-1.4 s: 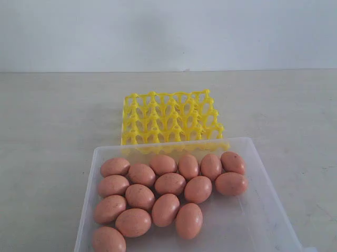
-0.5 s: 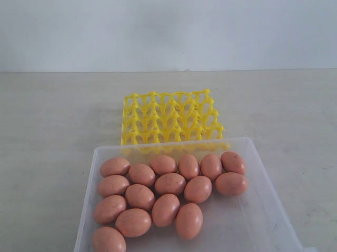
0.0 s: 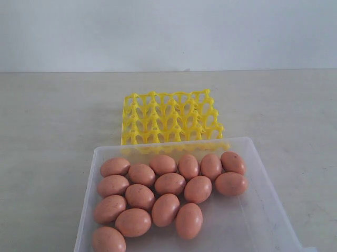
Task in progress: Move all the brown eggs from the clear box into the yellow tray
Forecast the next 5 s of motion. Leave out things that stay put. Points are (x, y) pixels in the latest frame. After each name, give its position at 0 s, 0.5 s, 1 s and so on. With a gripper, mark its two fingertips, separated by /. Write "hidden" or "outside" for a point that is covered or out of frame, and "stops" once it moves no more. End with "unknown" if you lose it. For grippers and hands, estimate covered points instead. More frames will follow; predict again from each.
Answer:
brown egg: (231, 184) (231, 184) (231, 184) (231, 185) (231, 187) (232, 189) hidden (118, 106) (177, 93) hidden hidden
robot's right gripper: outside (254, 108)/(254, 108) (223, 173)/(224, 152) (237, 194)/(230, 169) (229, 196)/(222, 172) (230, 203)/(224, 184) (197, 182)/(199, 164) (104, 104)/(117, 97) (141, 116)/(152, 104) outside outside

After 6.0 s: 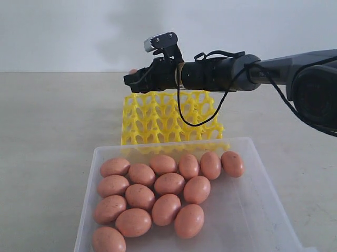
brown egg: (136, 80) (143, 92) (146, 95) stops
robot's right gripper: (126, 80)/(138, 75) (135, 93)/(146, 86) (136, 96)/(146, 88) (134, 91)/(146, 81) (139, 40)/(153, 39) (215, 4)/(215, 4) outside (295, 107)/(295, 107) (189, 175)/(193, 170) (176, 206)/(193, 194) (215, 157)/(232, 144)

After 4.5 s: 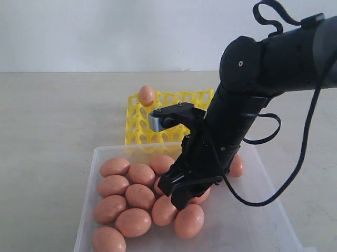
brown egg: (232, 164) (232, 164) (232, 164) (236, 165) (239, 167) (239, 163) (205, 117) (151, 56) (166, 68) (164, 79) (163, 90)
robot's right gripper: (176, 206)/(193, 194) (215, 157)/(232, 144) (224, 158)/(239, 144) (223, 167)/(238, 154) (226, 169)/(240, 156) (225, 164)/(242, 153) (193, 112)/(212, 104) (152, 42)/(170, 45) (164, 65)/(177, 63) (154, 72)/(166, 70) (156, 94)/(167, 89)

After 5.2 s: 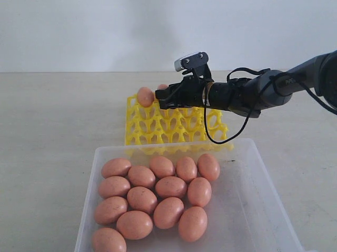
robot's right gripper: (157, 95)/(168, 90) (157, 93)/(169, 87) (181, 35)/(199, 32) outside (332, 138)/(333, 138) (221, 153)/(222, 153) (216, 178)/(217, 178) (187, 152)/(220, 153) (188, 160)/(218, 158) (190, 155)/(220, 152) (195, 167)/(219, 167)

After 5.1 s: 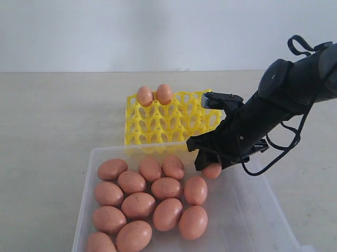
brown egg: (211, 165) (211, 159) (214, 132) (222, 121) (279, 60) (276, 43) (258, 37) (240, 31) (210, 50) (183, 68) (181, 77)
robot's right gripper: (198, 167)/(217, 167) (198, 166)/(216, 165) (201, 129)/(222, 129) (195, 129)/(218, 122) (248, 43)/(278, 40) outside (246, 35)/(262, 34) (227, 30)/(240, 27) (176, 78)/(188, 68) (172, 64)/(184, 67) (173, 81)/(185, 79)

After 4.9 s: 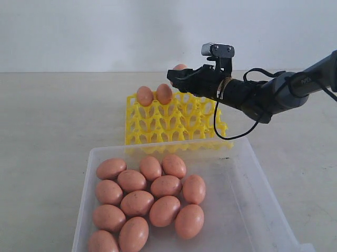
brown egg: (180, 75) (185, 85) (182, 90) (182, 91) stops
robot's right gripper: (170, 75)/(182, 75) (175, 86)/(188, 83) (172, 93)/(185, 88) (172, 94)/(184, 88) (172, 94)/(187, 88) (172, 57)/(188, 50) outside outside (228, 115)/(228, 115) (224, 144)/(224, 144) (195, 180)/(214, 169)

